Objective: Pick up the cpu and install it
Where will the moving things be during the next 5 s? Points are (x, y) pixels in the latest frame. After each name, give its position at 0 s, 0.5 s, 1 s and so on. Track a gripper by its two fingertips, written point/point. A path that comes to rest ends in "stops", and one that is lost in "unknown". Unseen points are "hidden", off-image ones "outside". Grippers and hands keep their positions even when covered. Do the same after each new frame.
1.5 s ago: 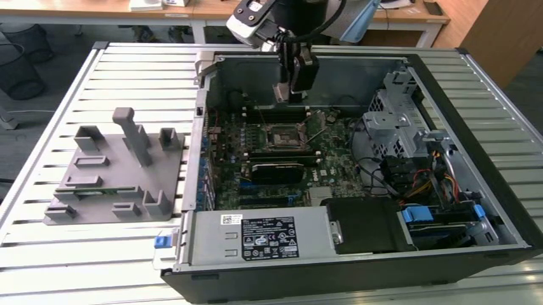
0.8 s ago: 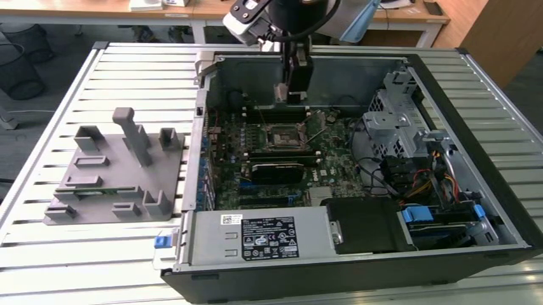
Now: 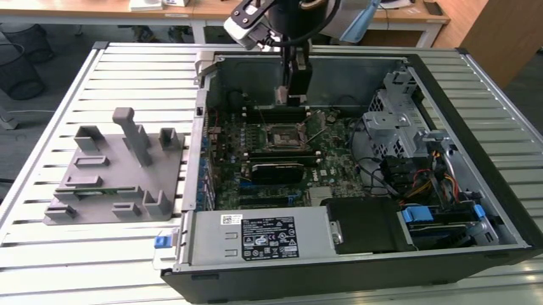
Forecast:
square silver CPU: (288, 96) (289, 99) (289, 101) (289, 104) (289, 107) (290, 109) (289, 111) (290, 112) (290, 114) stops
gripper: (291, 109)/(288, 92) (291, 113)/(288, 96) (293, 115)/(290, 98) (293, 117)/(289, 100) (293, 120)/(288, 104) (293, 121)/(288, 105) (293, 123)/(288, 107) (293, 124)/(288, 109) (292, 126)/(288, 110) stops

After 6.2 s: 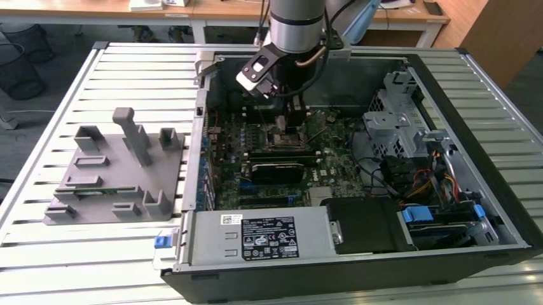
square silver CPU: (288, 123) (288, 124) (288, 126) (287, 128) (287, 129) (287, 130) (286, 131) stops
gripper: (289, 135)/(286, 120) (289, 136)/(286, 121) (288, 138)/(285, 122) (287, 139)/(284, 124) (287, 140)/(284, 125) (286, 141)/(283, 126) (286, 142)/(283, 128) stops

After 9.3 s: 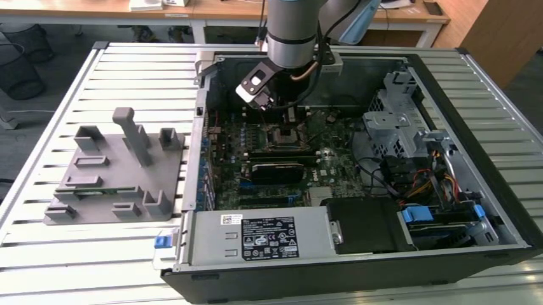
gripper: (284, 139)/(283, 131) (284, 136)/(283, 134) (283, 134)/(283, 134) (284, 134)/(284, 133) (284, 133)/(284, 133) (284, 132)/(284, 132) (284, 130)/(284, 129) stops

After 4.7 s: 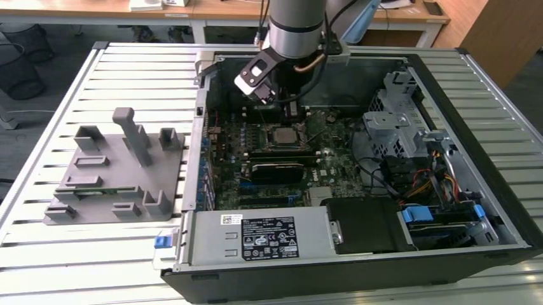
gripper: (285, 128)/(285, 128) (285, 125)/(285, 124) (286, 118)/(285, 118) (292, 117)/(292, 117) (303, 117)/(303, 117) (309, 117)/(309, 117) (313, 117)/(313, 117) (317, 117)/(317, 117) (320, 117)/(320, 117) (323, 118)/(323, 117) (326, 118)/(326, 118)

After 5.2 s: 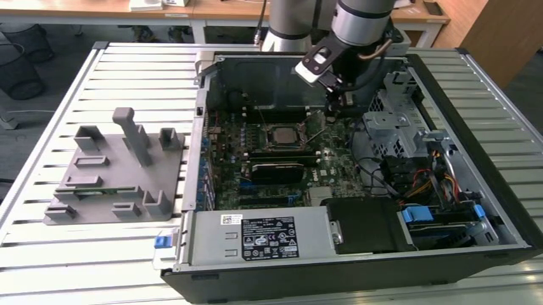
metal CPU socket cover: (305, 126) (305, 126) (305, 126) (305, 126) (305, 126) (305, 126) (305, 126) (304, 126) (300, 127) (294, 130) (289, 133)
gripper: (327, 118)/(327, 118) (329, 119)/(329, 119) (330, 120)/(330, 120) (331, 121)/(330, 121) (330, 123)/(330, 122) (330, 124)/(330, 124) (329, 124)/(329, 124) (326, 125)/(326, 124) (321, 124)/(321, 124) (315, 124)/(315, 124) (311, 125)/(311, 124)

